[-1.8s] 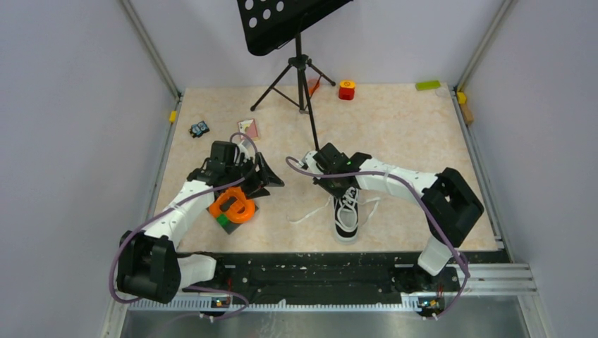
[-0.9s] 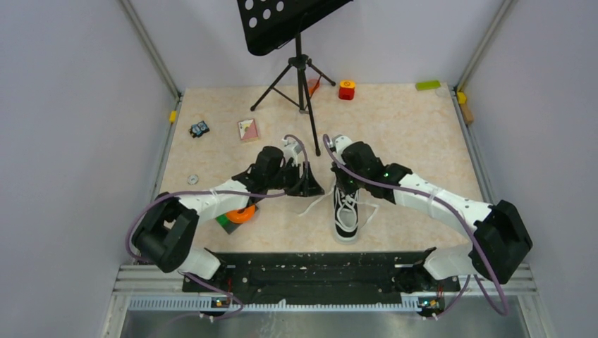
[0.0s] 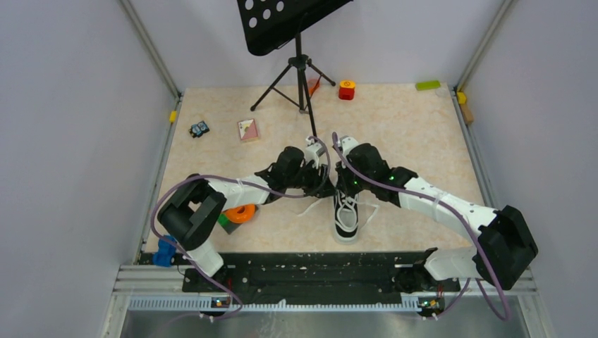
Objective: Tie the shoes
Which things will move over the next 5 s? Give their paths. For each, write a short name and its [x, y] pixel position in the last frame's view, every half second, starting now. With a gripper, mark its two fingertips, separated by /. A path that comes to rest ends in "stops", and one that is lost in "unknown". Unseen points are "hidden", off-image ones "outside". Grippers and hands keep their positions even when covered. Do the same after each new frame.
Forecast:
robot's left gripper: [330, 190]/[337, 193] [332, 192]/[332, 192] [324, 189]/[324, 189] [320, 195]/[320, 195] [318, 196]/[318, 196] [310, 207]/[310, 207] [312, 203]/[316, 204] [320, 204]/[328, 210] [324, 201]/[331, 209] [314, 196]/[314, 196] [302, 205]/[302, 205]
robot's right gripper: [337, 186]/[337, 186] [344, 182]/[362, 177] [366, 194]/[377, 206] [363, 197]/[370, 213] [363, 203]/[363, 204] [370, 199]/[370, 199] [370, 191]/[370, 191] stops

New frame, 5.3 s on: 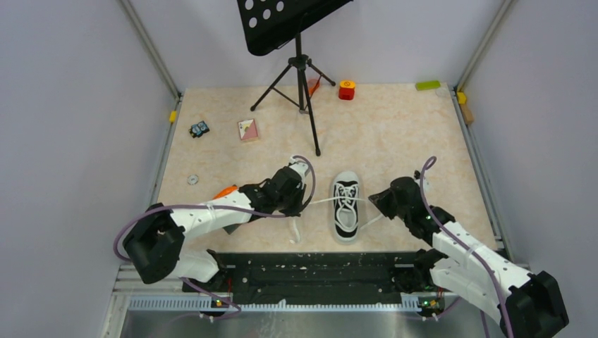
robot's left gripper: [301, 208]/[301, 208] [300, 205]/[300, 205] [301, 215]/[301, 215] [305, 215]/[305, 215] [307, 215]/[307, 215] [312, 215]/[312, 215] [312, 214]/[312, 214] [314, 213]/[314, 213] [314, 212]/[326, 215] [318, 197]/[328, 199] [328, 196]/[332, 197]
robot's right gripper: [371, 197]/[371, 197] [372, 196]/[372, 196] [372, 203]/[372, 203] [369, 199]/[377, 205] [335, 185]/[345, 179] [330, 198]/[335, 187] [328, 206]/[332, 196] [328, 198]/[328, 198] [331, 190]/[331, 190] [334, 191]/[334, 191] [342, 186]/[342, 186]

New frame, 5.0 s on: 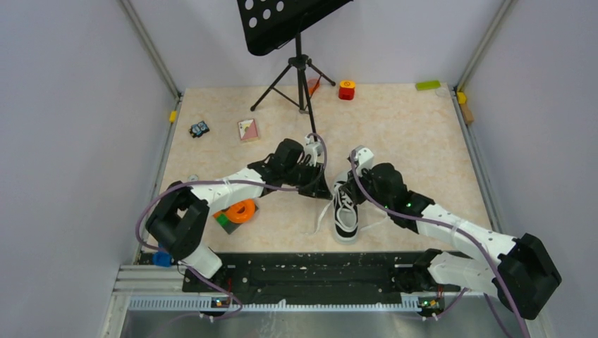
robot's left gripper: [327, 196]/[332, 197] [337, 193]/[337, 193] [345, 191]/[345, 191] [344, 190]/[344, 190] [337, 194]/[340, 194] [333, 196]/[336, 197] [339, 197]/[347, 202] stops

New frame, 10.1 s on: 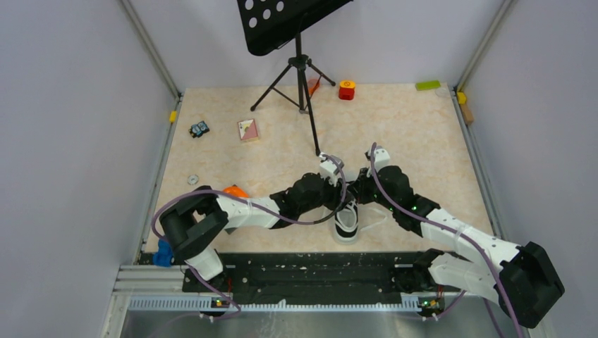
robot's right gripper: [349, 186]/[349, 186] [349, 187]/[349, 187] [349, 187]/[349, 187] [349, 187]/[349, 187] [350, 188]/[350, 188] [350, 179]/[369, 176] [349, 179]/[362, 181] [342, 185]/[351, 185] stops

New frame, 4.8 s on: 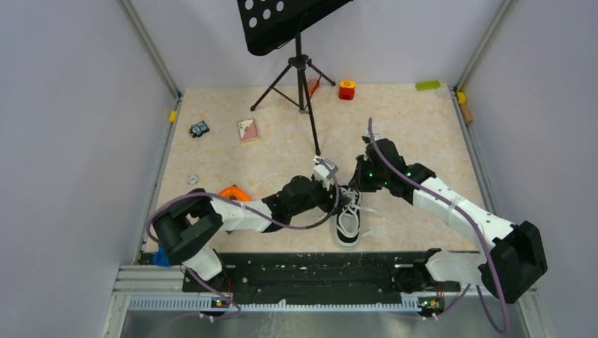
robot's left gripper: [340, 190]/[351, 199] [349, 192]/[358, 201] [339, 189]/[347, 195] [307, 187]/[319, 194] [318, 190]/[330, 197] [340, 176]/[354, 180] [346, 191]/[347, 191] [343, 189]/[343, 189] [334, 182]/[344, 186] [339, 185]/[347, 189] [345, 186]/[345, 186]
robot's right gripper: [350, 185]/[350, 185] [350, 185]/[350, 185] [349, 186]/[349, 186] [351, 174]/[369, 172] [371, 201]/[388, 213] [370, 206]/[379, 224] [368, 209]/[375, 230] [367, 203]/[371, 223] [366, 199]/[369, 219] stops

